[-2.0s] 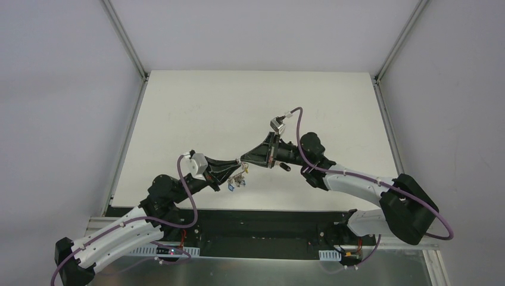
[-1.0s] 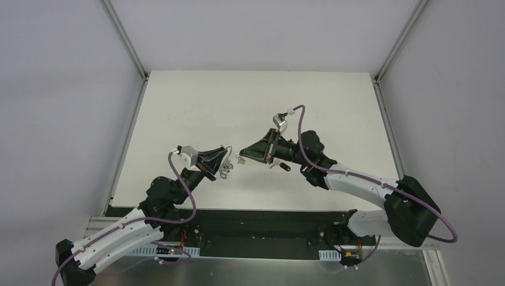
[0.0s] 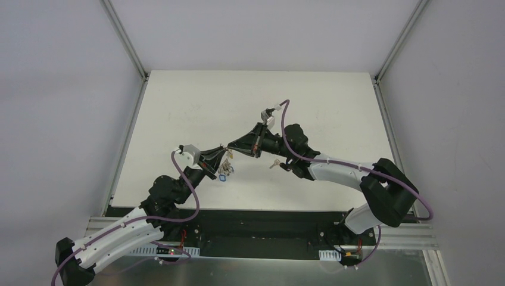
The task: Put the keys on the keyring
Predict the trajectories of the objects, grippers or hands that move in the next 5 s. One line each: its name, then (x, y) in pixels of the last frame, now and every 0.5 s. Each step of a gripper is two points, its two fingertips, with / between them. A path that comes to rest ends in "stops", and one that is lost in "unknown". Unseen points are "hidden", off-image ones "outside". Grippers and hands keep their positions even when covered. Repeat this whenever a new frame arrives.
key with yellow tag: (230, 152) (229, 152) (229, 153) (228, 154) (244, 180) (261, 207) (267, 217) (267, 217) (267, 217) (267, 217) hidden
robot's right gripper: (229, 145)/(229, 145) (227, 145)/(227, 145) (225, 144)/(225, 144) (223, 144)/(223, 144) (223, 142)/(223, 142) (226, 135)/(226, 135) (252, 152)/(255, 154) (263, 196)/(272, 195) (260, 210)/(273, 211) (260, 209)/(271, 212) (262, 212)/(271, 215)

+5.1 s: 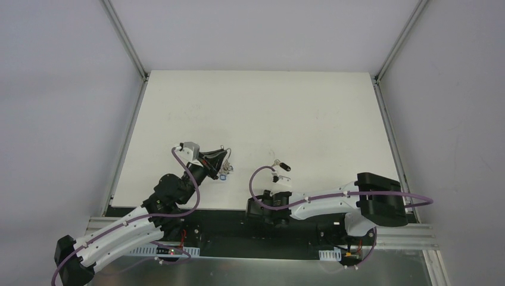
keyring with tagged keys: (226, 162) (229, 164) (227, 164) (229, 164) (233, 168) (237, 169) (237, 170) (238, 171) (236, 169) (234, 167) (234, 165)
key with yellow tag: hidden hidden hidden hidden (262, 178) (248, 168) (240, 165) (237, 162) (235, 162) stops
robot's left gripper: (225, 150)/(225, 150) (226, 150)/(226, 150) (226, 151)/(226, 151) (226, 151)/(226, 151) (233, 155)/(233, 155) (236, 156)/(236, 156) (237, 157)/(237, 157) (237, 156)/(237, 156) (235, 156)/(235, 156) stops
robot's right gripper: (263, 213)/(271, 215) (263, 213)/(271, 215) (266, 213)/(266, 213) (262, 193)/(262, 193) (264, 173)/(264, 173) (249, 164)/(249, 164) (240, 158)/(240, 158) (238, 155)/(238, 155) (235, 153)/(235, 153) (234, 152)/(234, 152) (232, 148)/(232, 148)

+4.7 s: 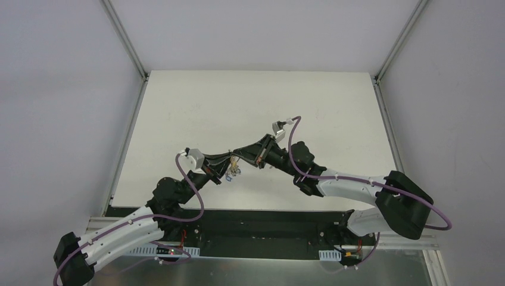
key with yellow tag: (234, 161) (232, 160) (233, 160) (236, 159) (266, 170) (274, 180) (272, 188) (271, 193) (271, 193) hidden (271, 194)
robot's right gripper: (234, 151)/(234, 151) (229, 145)/(229, 145) (228, 143)/(228, 143) (231, 143)/(231, 143) (268, 157)/(268, 157) (276, 178)/(276, 178) (269, 177)/(279, 176) (275, 188)/(285, 187) (276, 193)/(285, 189) (271, 197)/(279, 187) (278, 196)/(281, 187)

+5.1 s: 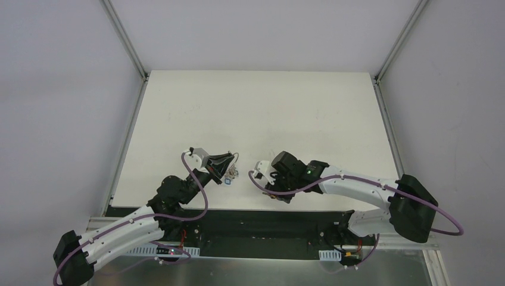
keyring with tagged keys: (233, 167) (234, 167) (234, 167) (234, 168) (234, 168) (236, 169) (240, 174) (241, 181) (242, 185) (244, 187) (245, 189)
key with yellow tag: (271, 194) (271, 194) (271, 194) (269, 193) (268, 188) (262, 189) (247, 189) (238, 186) (242, 187) stops
robot's left gripper: (232, 154)/(232, 154) (232, 154)/(232, 154) (233, 154)/(233, 154) (233, 155)/(233, 155) (233, 155)/(233, 155) (234, 156)/(234, 156) (239, 162)/(239, 162) (242, 168)/(242, 168) (243, 172)/(243, 172) (245, 176)/(245, 176) (246, 178)/(246, 178)
robot's right gripper: (278, 198)/(281, 189) (279, 200)/(280, 192) (276, 196)/(277, 192) (276, 196)/(276, 196) (271, 189)/(271, 189) (264, 189)/(264, 189) (247, 186)/(247, 186) (237, 183)/(237, 183) (242, 183)/(242, 183) stops

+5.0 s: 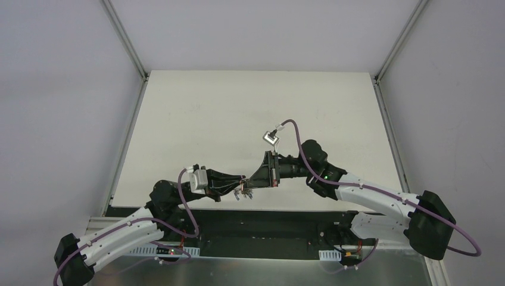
keyring with tagged keys: (245, 189) (245, 190) (245, 190) (245, 189) (245, 189) (246, 188) (247, 186) (248, 184) (248, 181) (246, 177) (243, 171)
key with yellow tag: (244, 187) (243, 189) (244, 190) (243, 188) (244, 187) (243, 187) (240, 185) (240, 179) (241, 174) (244, 170) (247, 163)
robot's right gripper: (244, 186)/(244, 186) (243, 187)/(243, 187) (244, 186)/(244, 186) (244, 185)/(244, 185) (246, 181)/(246, 181) (243, 179)/(243, 179) (243, 174)/(243, 174) (244, 171)/(244, 171) (245, 166)/(245, 166) (247, 166)/(247, 166) (258, 173)/(258, 173)

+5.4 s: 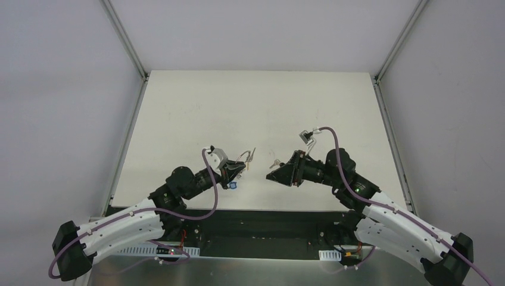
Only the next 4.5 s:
keyring with tagged keys: (241, 165) (235, 160) (239, 153) (247, 150) stops
key with yellow tag: (250, 158) hidden hidden hidden hidden hidden (230, 143) stops
robot's left gripper: (245, 163)/(245, 163) (244, 155)/(244, 155) (226, 140)/(226, 140) (250, 138)/(258, 144) (244, 120)/(263, 129) (211, 146)/(230, 151) (202, 154)/(220, 158) stops
robot's right gripper: (267, 176)/(269, 175) (277, 164)/(292, 167) (278, 170)/(296, 173) (283, 171)/(302, 173) (285, 172)/(304, 175) (271, 169)/(286, 171) (248, 164)/(258, 166) (243, 160)/(250, 162) (244, 157)/(249, 158) (247, 158)/(248, 158)

